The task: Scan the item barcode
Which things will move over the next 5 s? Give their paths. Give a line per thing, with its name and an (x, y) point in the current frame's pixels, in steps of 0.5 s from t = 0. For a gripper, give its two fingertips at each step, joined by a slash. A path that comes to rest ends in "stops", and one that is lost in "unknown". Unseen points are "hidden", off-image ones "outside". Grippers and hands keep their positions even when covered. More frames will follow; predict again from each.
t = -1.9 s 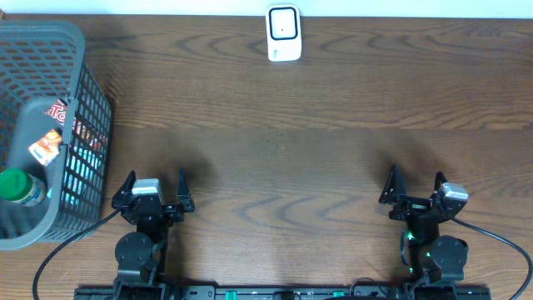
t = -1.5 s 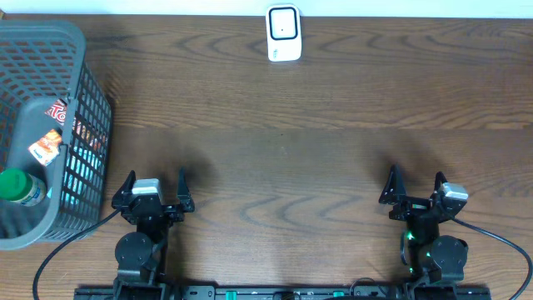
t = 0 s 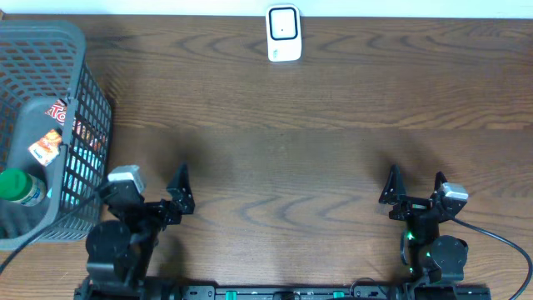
robot's left gripper: (137, 165)/(184, 166) (162, 167)/(205, 174) (92, 84)/(155, 86) outside/(40, 94) outside outside outside outside/(0, 168) outside/(8, 165) outside/(18, 162) (12, 204)/(36, 169)

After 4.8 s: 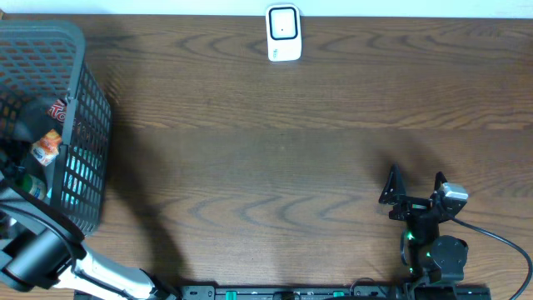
green-lidded jar: (22, 187) (24, 184) (20, 178) hidden (202, 92) (238, 126) (242, 135) (240, 138) stops
robot's left gripper: (5, 201)/(28, 165) (19, 200)/(37, 175) (12, 197)/(28, 173) outside/(9, 106) (189, 95)/(218, 88) (230, 130)/(255, 127) (226, 137)/(250, 135) (223, 151)/(254, 134) (172, 91)/(218, 70) outside/(5, 105) (7, 158)/(42, 128)

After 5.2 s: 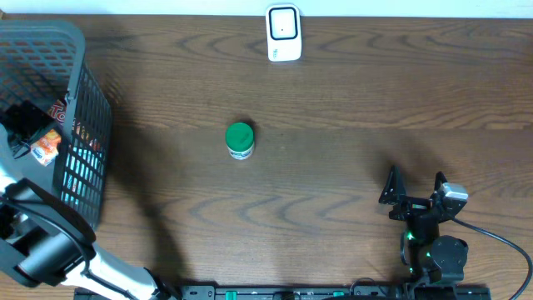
small orange tissue pack: (46, 148) (46, 148) (46, 148) (84, 116) (123, 84) (185, 94) (264, 130) (297, 148) stops
robot's left gripper: (12, 156)/(49, 130) (31, 162)/(67, 142) (40, 162)/(68, 148) (34, 159)/(58, 146) (42, 84)/(76, 71) (246, 94)/(274, 99) (290, 132)/(312, 140) (279, 98)/(316, 116) outside/(51, 43) outside/(17, 119) (33, 195)/(51, 155)

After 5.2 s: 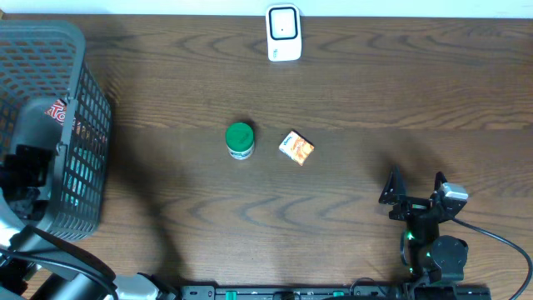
light blue packet: (73, 177) (73, 177) (73, 177) (48, 134) (22, 91) (51, 59) (298, 73) (322, 116) (337, 141) stops
robot's left gripper: (45, 200)/(61, 161) (60, 211)/(75, 173) (62, 220)/(78, 182) (79, 193)/(89, 171) (68, 171)/(69, 168) (22, 78)/(24, 76) (280, 84)/(284, 84) (326, 134)/(329, 134) (313, 117)/(351, 122) (88, 42)/(141, 27) outside/(33, 85)

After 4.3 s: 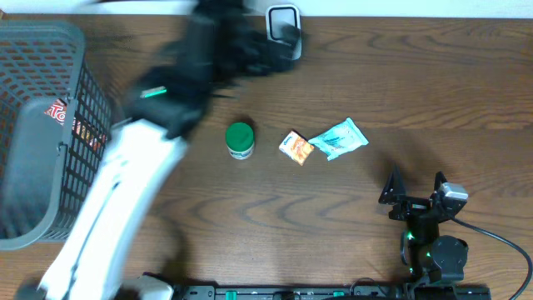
red candy bar: (75, 126) (75, 126) (75, 126) (75, 126) (75, 126) (62, 129) (23, 139) (64, 106) (175, 107) (206, 137) (212, 142)
robot's left gripper: (238, 30)/(284, 34) (8, 101)/(53, 68) (14, 131)/(51, 101) (41, 140)/(73, 114) (62, 139)/(93, 116) (72, 142)/(85, 132) (33, 152)/(34, 150) (77, 100)/(79, 99) (177, 111)/(179, 111) (208, 139)/(210, 138) (192, 129)/(221, 119)

